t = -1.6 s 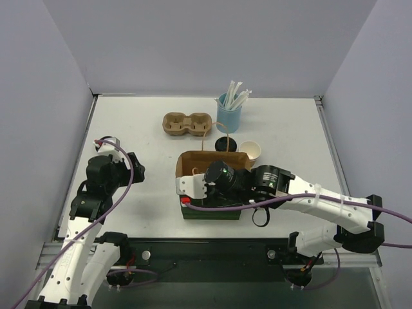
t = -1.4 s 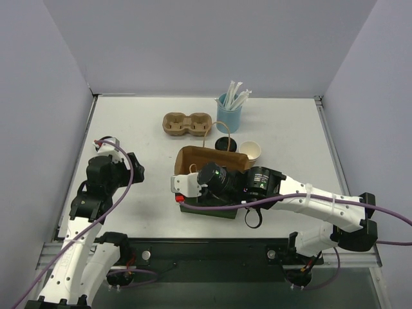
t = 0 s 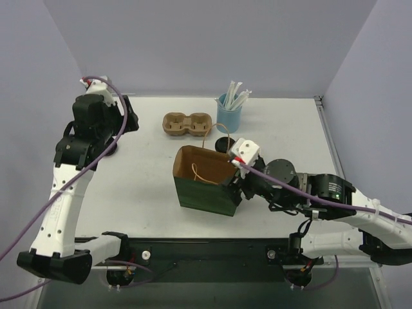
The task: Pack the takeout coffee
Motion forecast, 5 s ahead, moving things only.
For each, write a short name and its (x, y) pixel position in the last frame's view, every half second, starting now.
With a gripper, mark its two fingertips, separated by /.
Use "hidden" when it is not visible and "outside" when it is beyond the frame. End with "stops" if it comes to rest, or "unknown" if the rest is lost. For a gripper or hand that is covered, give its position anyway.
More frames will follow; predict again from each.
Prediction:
brown pulp cup carrier: (187, 123) (187, 123) (187, 123) (187, 123) (187, 123) (187, 123) (187, 123) (185, 123) (182, 118) (181, 109) (183, 96)
robot's left gripper: (114, 121)/(136, 117) (142, 115)/(161, 111) (178, 104)/(193, 102) (178, 113)/(190, 111) (178, 120)/(191, 119) (179, 123)/(191, 121) (181, 123)/(191, 122) (180, 122)/(190, 121) (174, 119)/(183, 118) (174, 107)/(184, 106) (174, 94)/(185, 91)
robot's right gripper: (219, 184)/(231, 167) (231, 170)/(248, 161) (254, 157)/(274, 152) (247, 156)/(267, 152) (242, 153)/(262, 150) (244, 153)/(263, 150) (245, 151)/(265, 149) (247, 152)/(266, 150) (248, 152)/(266, 151) (252, 157)/(269, 156) (264, 155)/(282, 152)

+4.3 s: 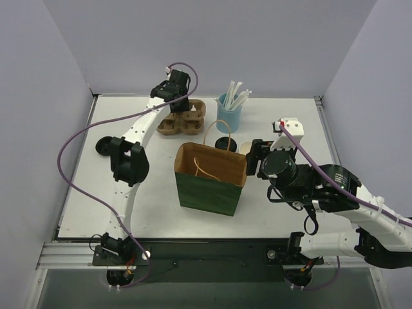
brown pulp cup carrier: (181, 111) (182, 100) (186, 103) (193, 126) (202, 133) (204, 141) (206, 150) (207, 155) (208, 159) (209, 164) (208, 166)
robot's left gripper: (174, 110)/(184, 109) (174, 101)/(184, 99) (177, 99)/(187, 96) (185, 134)/(193, 129) (196, 136)/(204, 131) (201, 144)/(209, 138) (198, 151)/(207, 147) (200, 157)/(211, 155) (200, 161)/(212, 160) (200, 162)/(212, 162) (199, 167)/(211, 166)
robot's right gripper: (248, 155)/(266, 154) (265, 155)/(284, 154) (261, 155)/(278, 152) (257, 157)/(273, 154) (239, 169)/(250, 157) (215, 181)/(222, 166) (237, 172)/(248, 160) (247, 156)/(262, 153) (256, 154)/(271, 153) stops

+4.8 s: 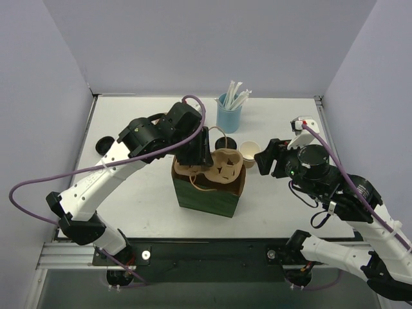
green paper bag: (209, 183) (207, 184) (207, 185) (206, 186) (202, 186) (201, 187) (202, 188) (200, 186) (198, 184) stops
brown pulp cup carrier: (209, 164) (207, 167) (207, 169) (205, 173) (203, 172) (205, 174) (206, 176) (204, 172) (201, 171) (200, 173) (199, 175)
robot's left gripper: (200, 163)/(212, 163) (198, 167)/(209, 167) (198, 167)/(210, 166) (196, 172)/(208, 172) (193, 169)/(205, 169) (196, 171)/(208, 172) (198, 174)/(210, 176) (195, 166)/(207, 167) (191, 168)/(203, 170) (187, 171)/(199, 172) (187, 172)/(198, 172)
robot's right gripper: (256, 155)/(270, 154) (254, 157)/(268, 155) (253, 158)/(267, 157) (253, 158)/(266, 157) (249, 159)/(262, 158) (248, 161)/(261, 160) (249, 164)/(262, 163) (247, 167)/(260, 165) (243, 172)/(255, 170) (232, 182)/(243, 177) (231, 181)/(241, 174)

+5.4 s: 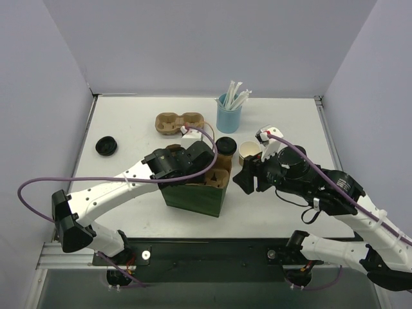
green paper bag: (196, 182) (195, 182) (194, 182) (193, 180) (192, 178) (196, 178) (200, 183) (200, 183) (196, 177) (188, 170) (182, 174)
brown pulp cup carrier: (198, 176) hidden hidden hidden (194, 187) (198, 185) hidden hidden hidden (190, 177) (183, 176)
robot's left gripper: (189, 174)/(200, 174) (189, 167)/(212, 167) (181, 160)/(205, 160) (149, 156)/(173, 155) (153, 161)/(161, 161) (163, 151)/(163, 151) (152, 160)/(168, 159) (152, 161)/(170, 161) (163, 164)/(166, 164) (156, 149)/(156, 149) (154, 162)/(154, 162)
robot's right gripper: (234, 178)/(245, 172) (238, 175)/(249, 170) (234, 170)/(246, 167) (224, 166)/(235, 166) (225, 162)/(225, 162) (229, 154)/(229, 154) (226, 159)/(232, 159) (226, 160)/(232, 160) (228, 159)/(229, 159) (213, 139)/(220, 139) (225, 124)/(242, 121)

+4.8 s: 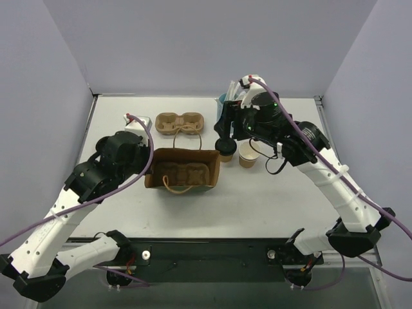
green paper bag: (183, 170) (181, 180) (181, 184) (182, 183) (183, 183) (184, 190) (188, 190) (189, 190) stops
brown pulp cup carrier: (183, 174) (183, 179) (183, 181) (182, 183) (180, 185) (181, 191) hidden hidden (192, 183) stops
coffee cup with black lid: (225, 149) (225, 149) (225, 149) (225, 149) (225, 149) (225, 149) (225, 149) (225, 149) (225, 149) (226, 147) (227, 139)
robot's left gripper: (152, 159)/(152, 159) (151, 165)/(151, 165) (151, 164)/(151, 164) (151, 170)/(151, 170) (148, 173)/(148, 173) (151, 178)/(151, 178) (159, 169)/(159, 169) (161, 169)/(161, 169) (161, 173)/(161, 173) stops
robot's right gripper: (216, 127)/(231, 124) (228, 133)/(247, 130) (220, 139)/(238, 135) (217, 143)/(234, 138) (217, 128)/(234, 124) (225, 127)/(244, 124) (224, 136)/(241, 130) (222, 139)/(239, 133) (219, 146)/(234, 139) (219, 148)/(232, 142) (219, 141)/(232, 135)

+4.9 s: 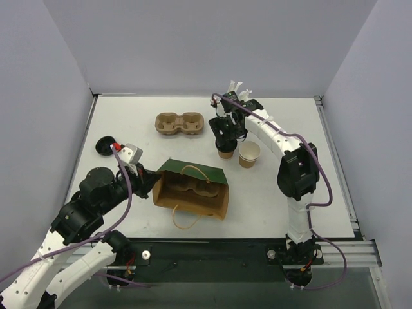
green paper bag: (191, 189) (193, 184) (195, 177) (196, 172) (201, 167) (207, 170) (207, 173) (207, 175) (207, 177) (208, 178) (209, 180)
brown pulp cup carrier: (192, 183) (196, 180) (198, 179) (198, 176) hidden hidden hidden hidden hidden hidden hidden
coffee cup with black lid: (226, 146) (231, 117) (221, 123) (205, 159) hidden hidden hidden hidden hidden hidden hidden
robot's left gripper: (161, 174)/(161, 174) (161, 170)/(161, 170) (165, 164)/(165, 164) (168, 162)/(168, 162) (171, 163)/(171, 163) (177, 162)/(177, 162) (179, 166)/(179, 166) (177, 168)/(177, 168) (177, 170)/(177, 170) (179, 171)/(179, 171) (180, 173)/(180, 173)
robot's right gripper: (220, 145)/(232, 139) (225, 118)/(240, 113) (224, 128)/(238, 115) (211, 171)/(220, 152) (203, 184)/(210, 164) (204, 182)/(206, 172) (203, 179)/(210, 168) (199, 180)/(214, 172) (204, 180)/(211, 169) (208, 185)/(210, 175) (207, 193)/(208, 176)

